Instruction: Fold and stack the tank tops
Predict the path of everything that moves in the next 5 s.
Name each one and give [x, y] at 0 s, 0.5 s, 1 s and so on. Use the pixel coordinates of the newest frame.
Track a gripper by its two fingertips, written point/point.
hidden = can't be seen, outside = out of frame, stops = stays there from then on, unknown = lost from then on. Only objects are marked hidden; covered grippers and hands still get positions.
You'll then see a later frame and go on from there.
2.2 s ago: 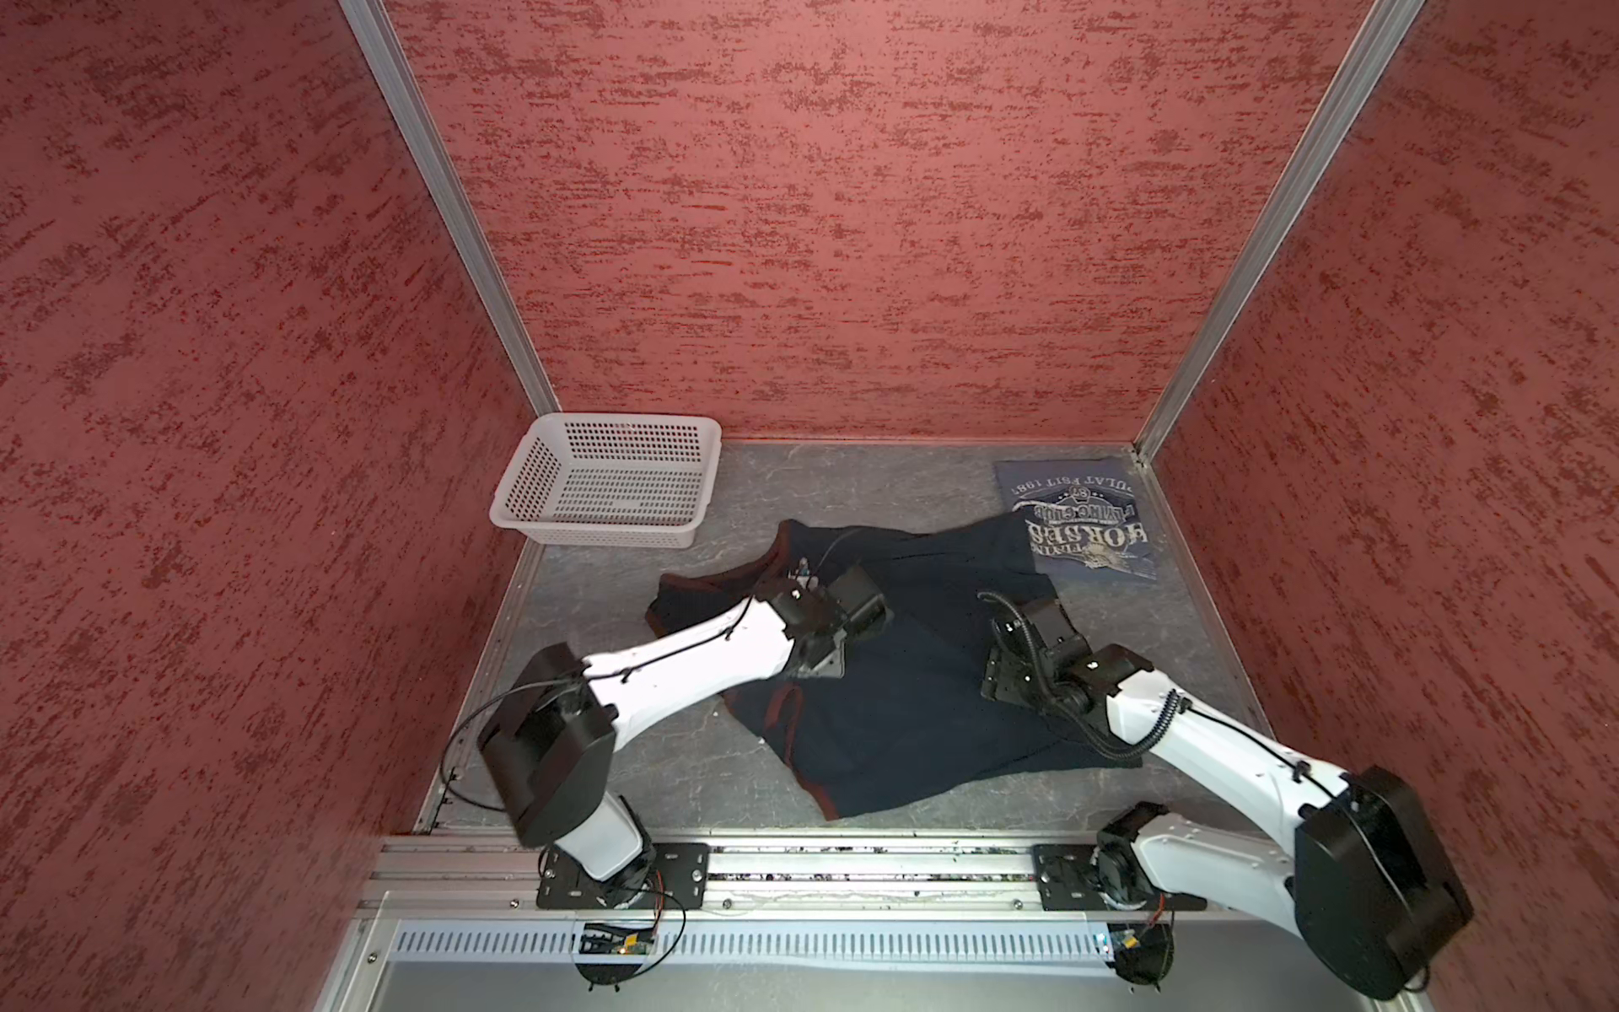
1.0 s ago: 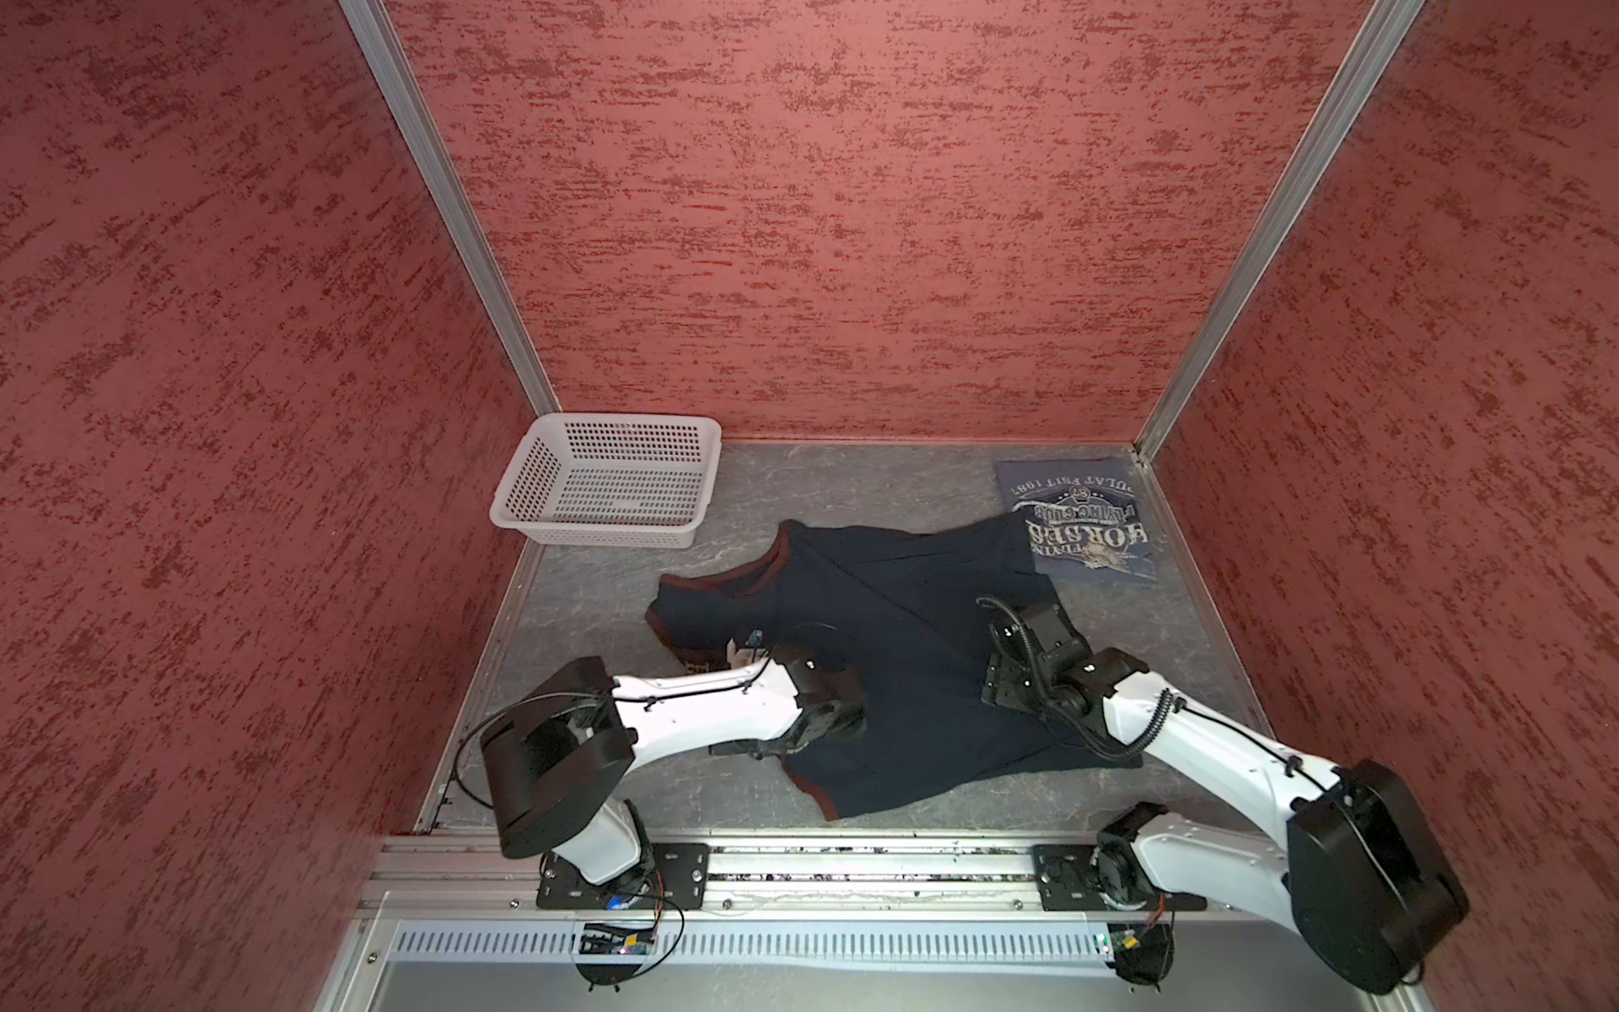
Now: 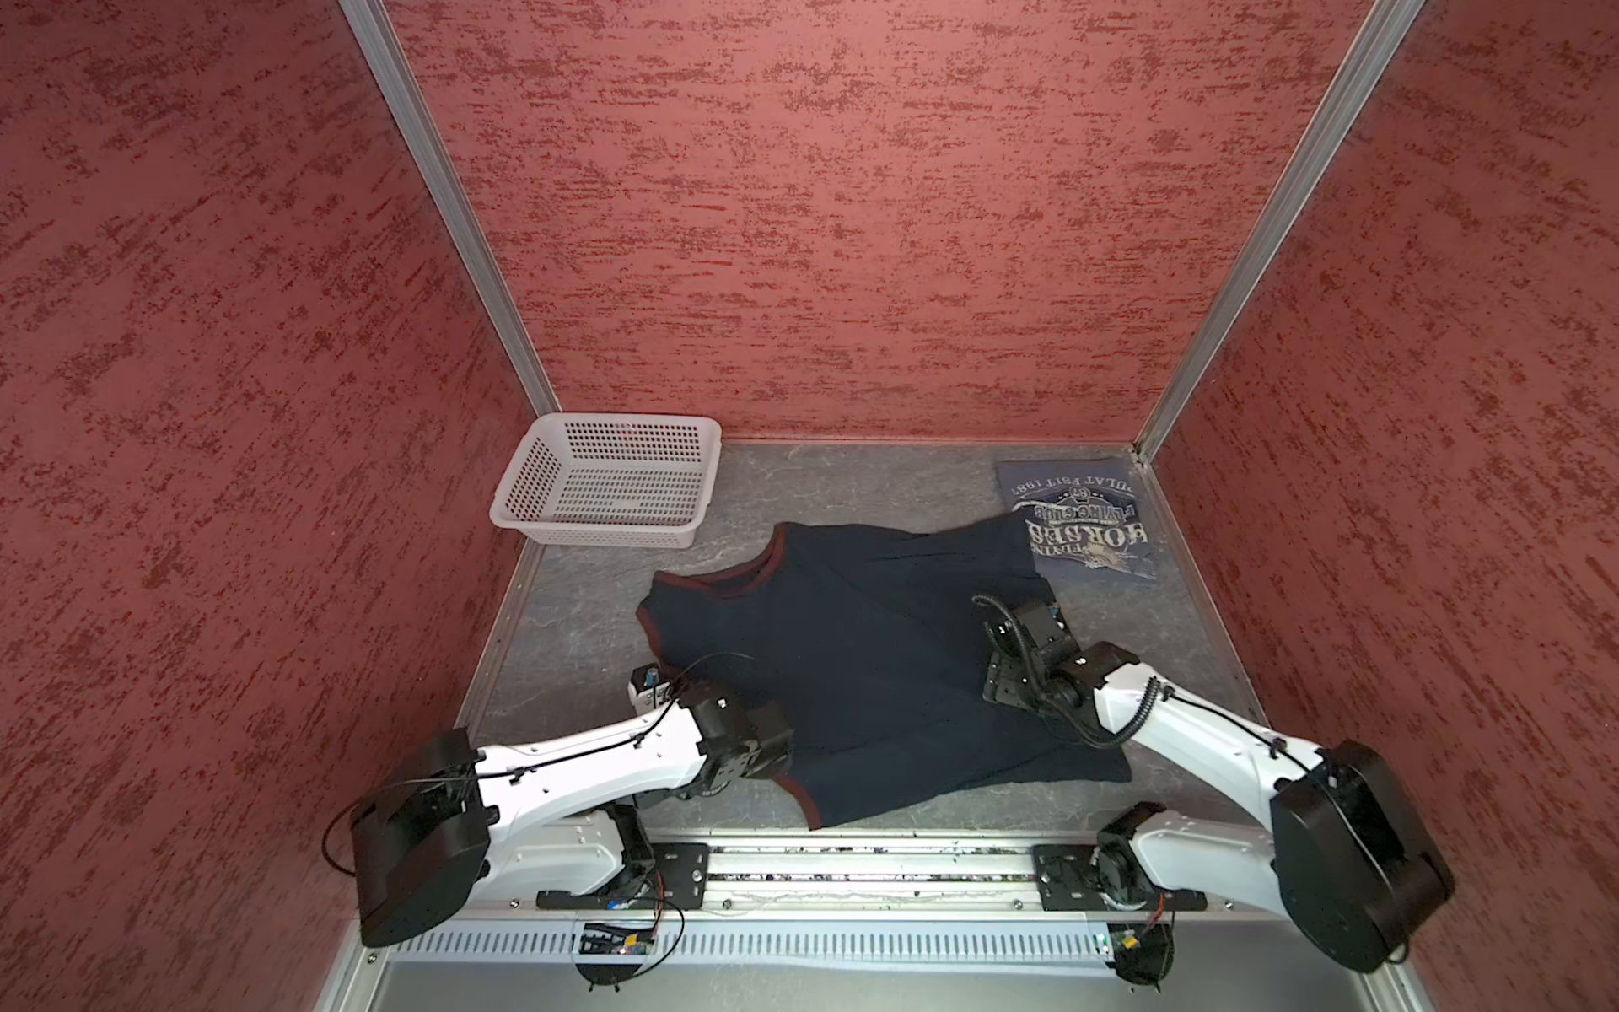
robot's left gripper: [631, 769]/[661, 756] [642, 771]/[663, 761] [626, 764]/[694, 725] [692, 731]/[758, 704] [667, 763]/[719, 720] [645, 767]/[697, 717] [676, 743]/[729, 700] [659, 756]/[710, 710] [646, 744]/[700, 698] [740, 696]/[796, 669] [701, 697]/[751, 661]
robot's right gripper: [992, 681]/[1040, 694] [992, 669]/[1041, 682] [1002, 665]/[1051, 679] [992, 666]/[1040, 680] [1003, 678]/[1051, 695] [1022, 670]/[1067, 693] [950, 593]/[992, 606] [948, 571]/[986, 584] [956, 559]/[994, 572] [992, 630]/[1036, 649] [962, 677]/[1005, 696]

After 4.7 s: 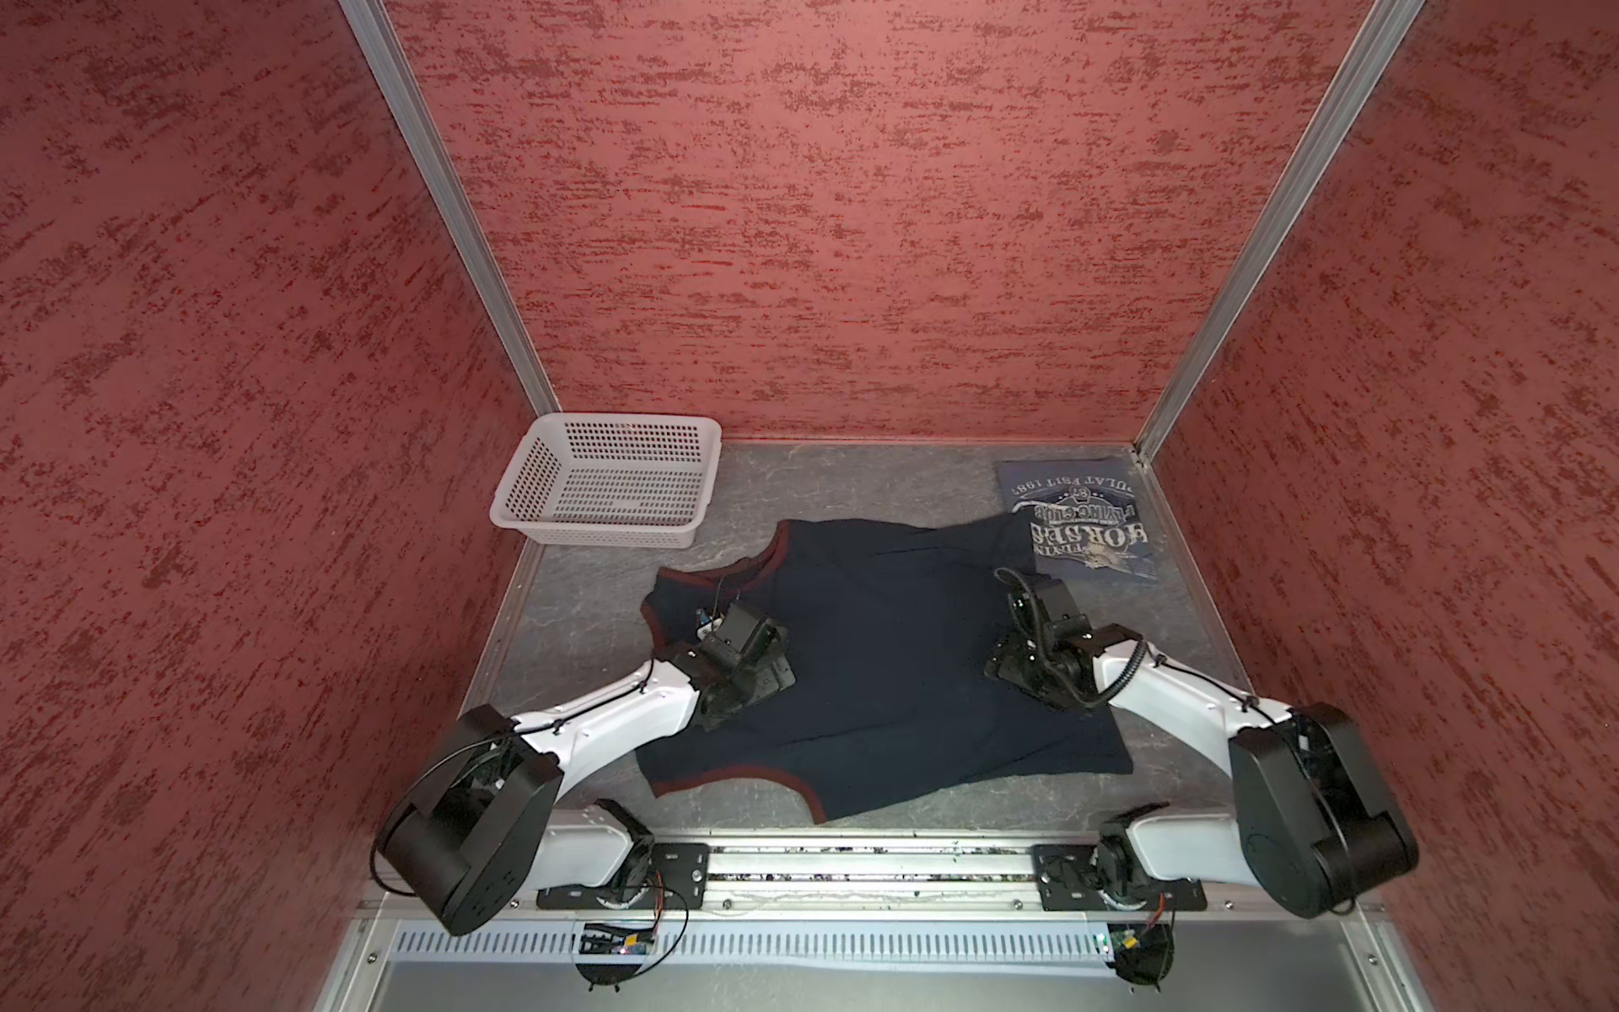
navy tank top with red trim: [878, 665] [843, 673] [830, 676] [830, 676] [830, 676] [830, 676] [830, 669] [830, 668] [826, 675] [821, 683] [816, 692]
robot's left gripper: [728, 702]/[783, 672] [674, 708]/[722, 667] [735, 577]/[789, 557] [740, 545]/[784, 532] [743, 541]/[780, 531] [749, 533]/[772, 527] [761, 527]/[762, 526] [760, 504]/[761, 504] [759, 541]/[761, 541] [751, 624]/[766, 620] [741, 617]/[778, 602]
robot's right gripper: [987, 667]/[1031, 687] [944, 690]/[988, 708] [987, 558]/[1029, 575] [986, 530]/[1018, 542] [976, 523]/[1000, 532] [981, 526]/[987, 528] [995, 512]/[995, 512] [1011, 508]/[1011, 508] [1017, 527]/[1017, 527] [1017, 592]/[1025, 596] [1008, 583]/[1033, 597]

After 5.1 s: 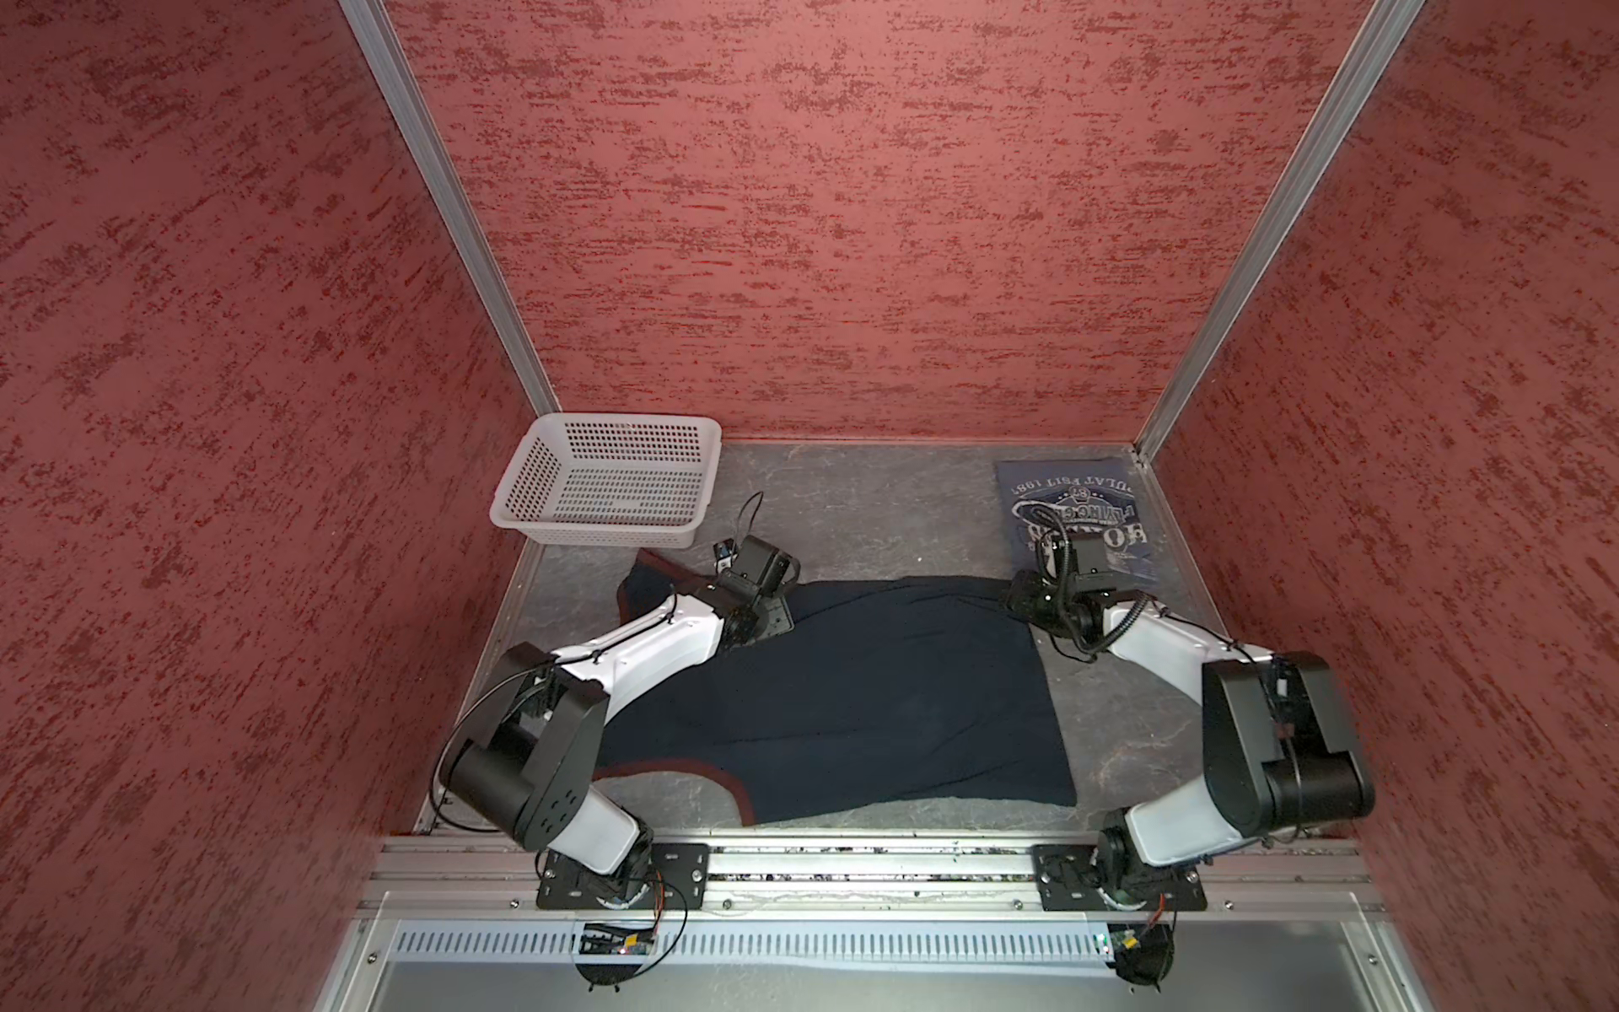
robot's left gripper: [742, 626]/[779, 612] [750, 644]/[775, 634] [756, 627]/[762, 624] [743, 571]/[744, 571] [757, 656]/[760, 655] [752, 654]/[757, 652] [726, 672]/[759, 655] [742, 659]/[779, 644] [720, 673]/[754, 657] [717, 731]/[759, 717] [721, 739]/[758, 721]
robot's right gripper: [1006, 591]/[1031, 604] [1006, 615]/[1020, 622] [1009, 606]/[1009, 606] [1028, 521]/[1028, 521] [1028, 610]/[1028, 610] [1036, 609]/[1036, 609] [1036, 608]/[1050, 616] [1022, 604]/[1049, 618] [1036, 632]/[1064, 645] [1017, 652]/[1047, 668] [988, 687]/[1018, 703]

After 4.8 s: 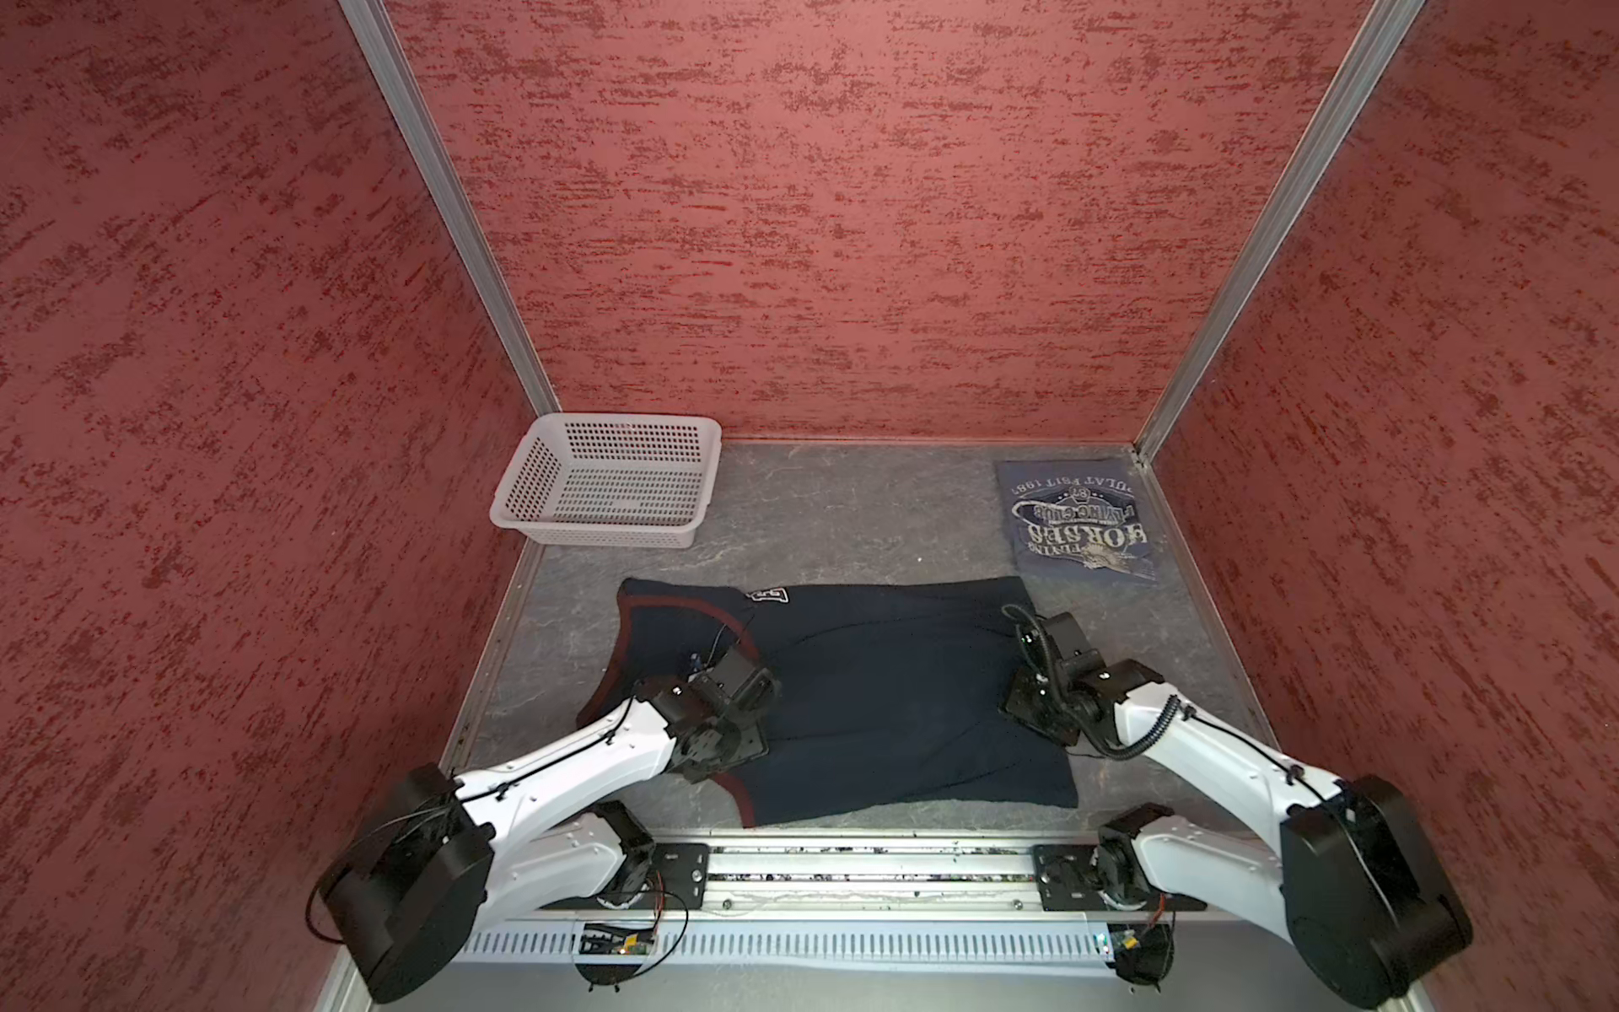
navy tank top with red trim: [825, 698] [823, 678] [821, 670] [820, 670] [820, 670] [820, 670] [820, 667] stops
robot's left gripper: [718, 759]/[758, 744] [712, 710]/[749, 690] [711, 770]/[753, 756] [722, 780]/[753, 768] [735, 776]/[751, 770] [742, 773]/[744, 772] [745, 782]/[746, 782] [747, 714]/[747, 714] [752, 665]/[756, 662] [737, 648]/[767, 632] [749, 675]/[780, 664]
robot's right gripper: [999, 704]/[1029, 720] [979, 664]/[1011, 679] [1010, 724]/[1043, 743] [1028, 748]/[1062, 770] [1031, 769]/[1059, 786] [1049, 764]/[1049, 764] [1069, 737]/[1069, 737] [1044, 689]/[1044, 689] [1029, 630]/[1035, 633] [1011, 614]/[1042, 627] [978, 634]/[1007, 644]

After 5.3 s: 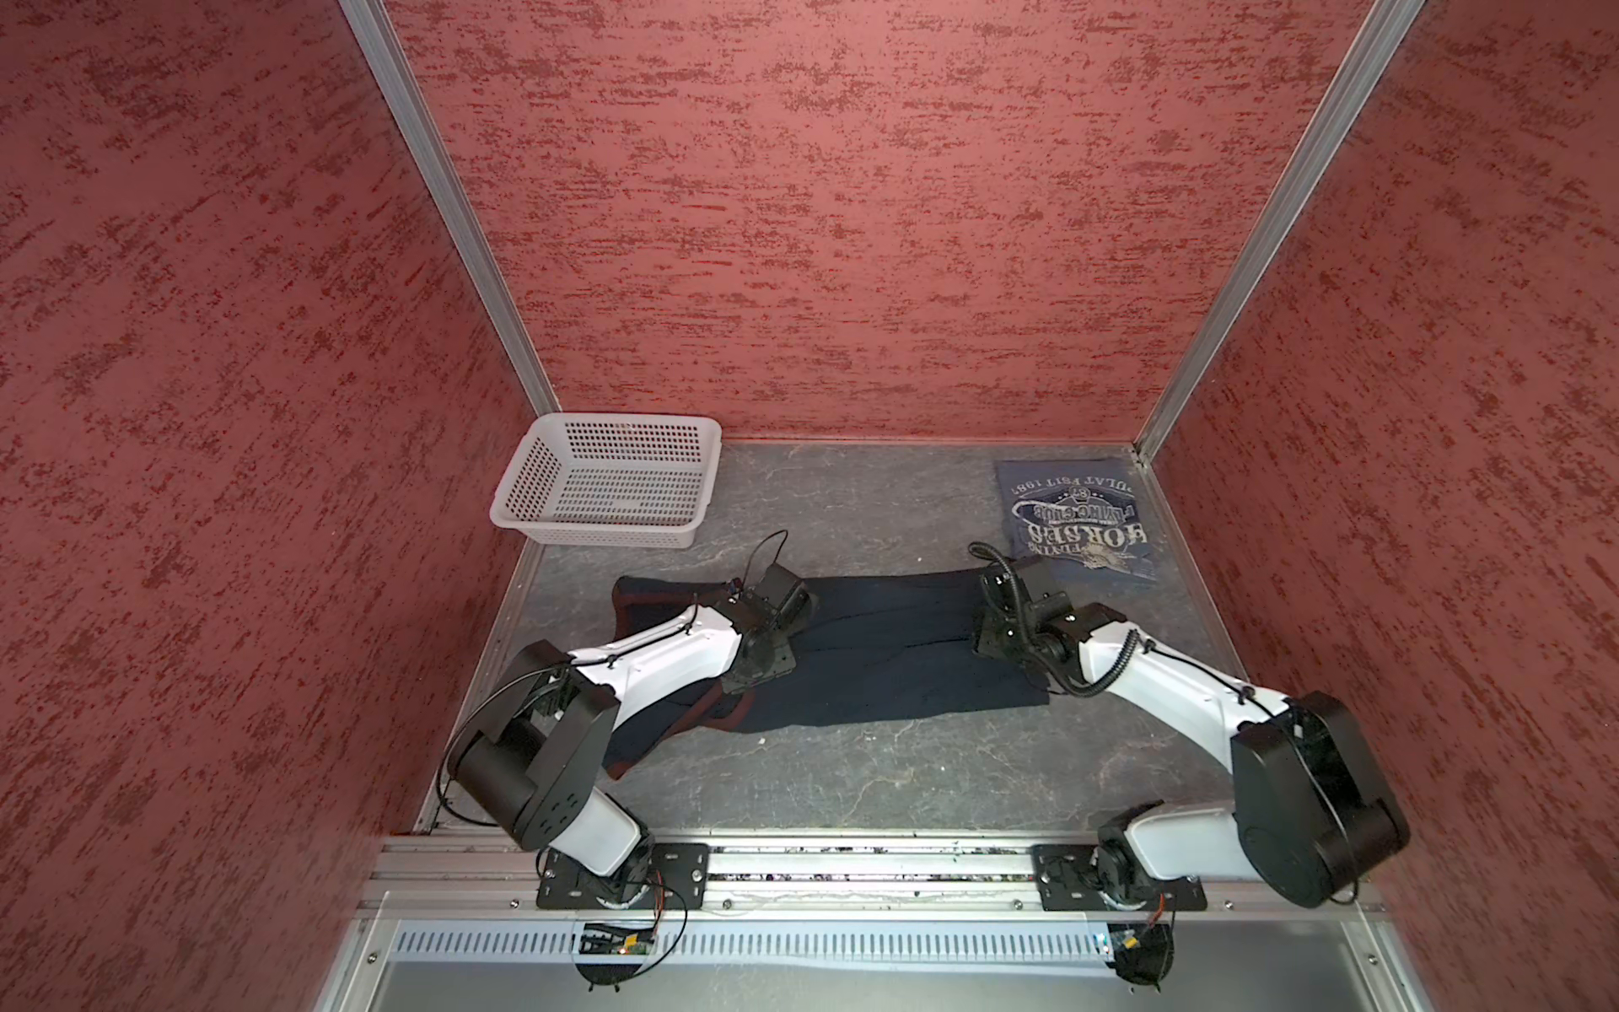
robot's left gripper: [748, 674]/[774, 664] [748, 646]/[750, 644] [729, 658]/[756, 643] [676, 709]/[712, 686] [649, 779]/[679, 741] [657, 702]/[673, 680] [638, 662]/[656, 641] [619, 655]/[644, 629] [643, 689]/[683, 648] [639, 712]/[671, 670] [628, 639]/[645, 621]
robot's right gripper: [975, 635]/[1005, 644] [989, 643]/[1019, 651] [994, 608]/[1025, 615] [951, 636]/[980, 640] [950, 640]/[980, 642] [955, 642]/[985, 645] [962, 658]/[992, 661] [978, 641]/[1008, 646] stops

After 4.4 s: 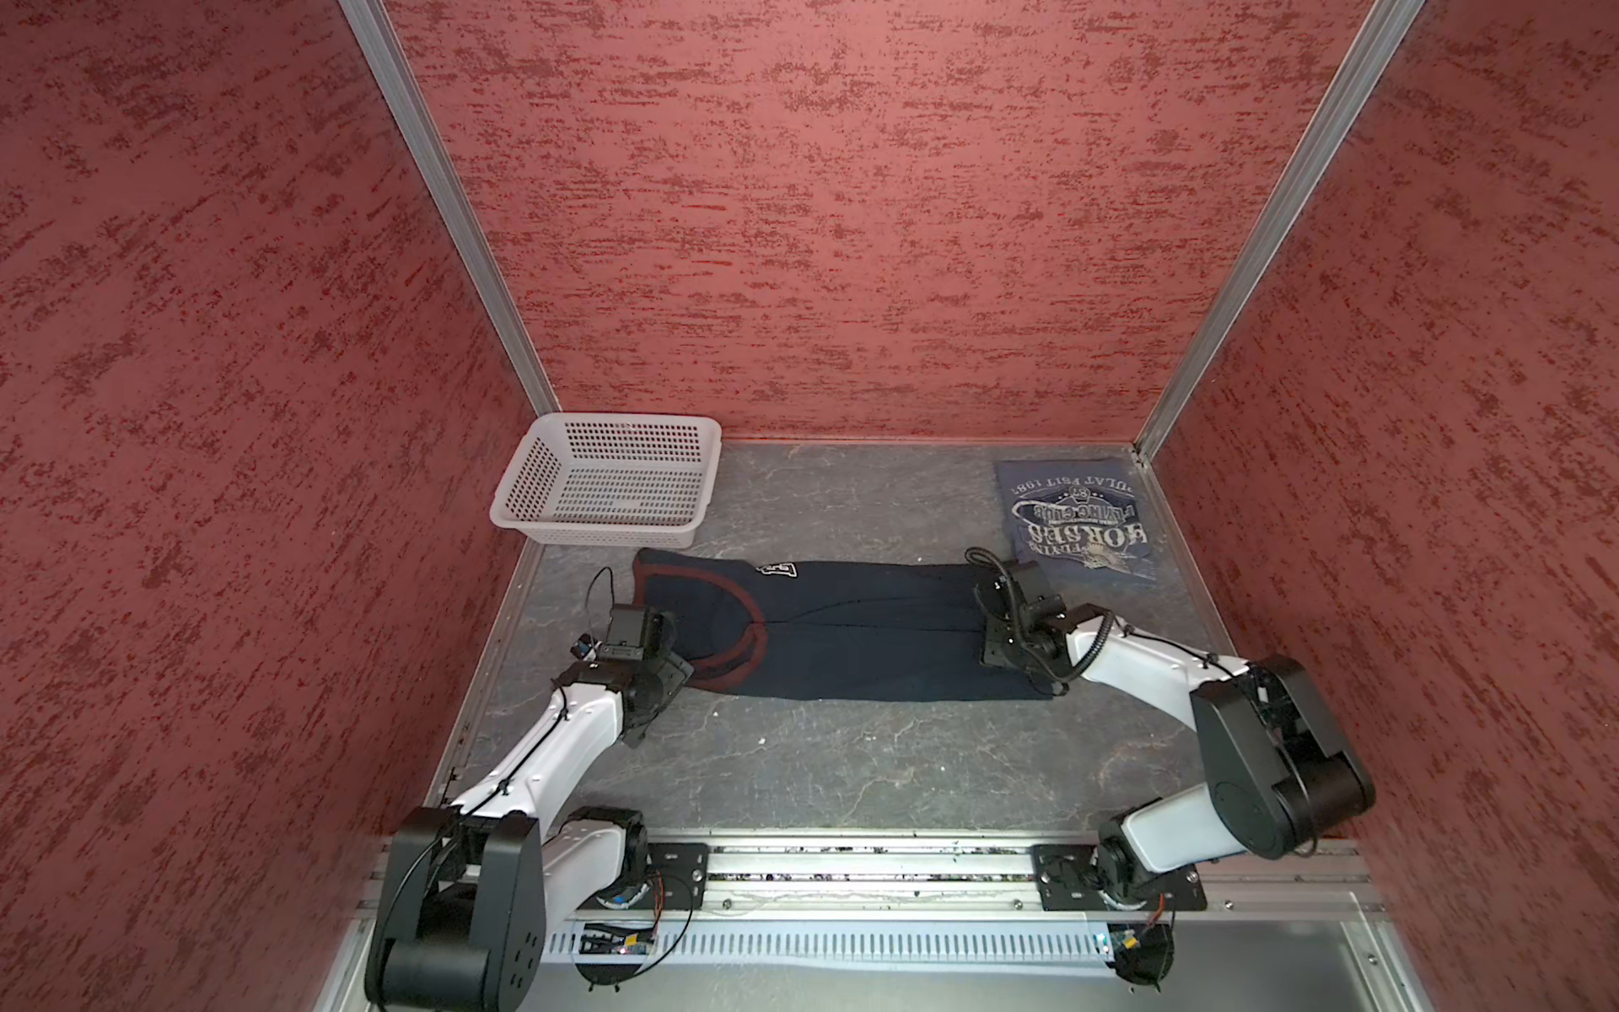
robot's left gripper: [641, 720]/[677, 675] [629, 640]/[645, 621] [613, 646]/[632, 624] [609, 643]/[650, 600] [614, 642]/[646, 610] [618, 644]/[647, 613] [615, 644]/[646, 610] [611, 646]/[647, 605] [617, 627]/[654, 579] [634, 621]/[662, 569] [634, 616]/[659, 564]
robot's right gripper: [985, 647]/[1016, 653] [985, 648]/[1016, 654] [987, 649]/[1018, 655] [979, 632]/[1009, 636] [814, 615]/[840, 602] [743, 622]/[763, 607] [763, 610]/[763, 610] [764, 593]/[766, 591] [750, 604]/[775, 586] [756, 603]/[787, 584] [787, 589]/[821, 573]

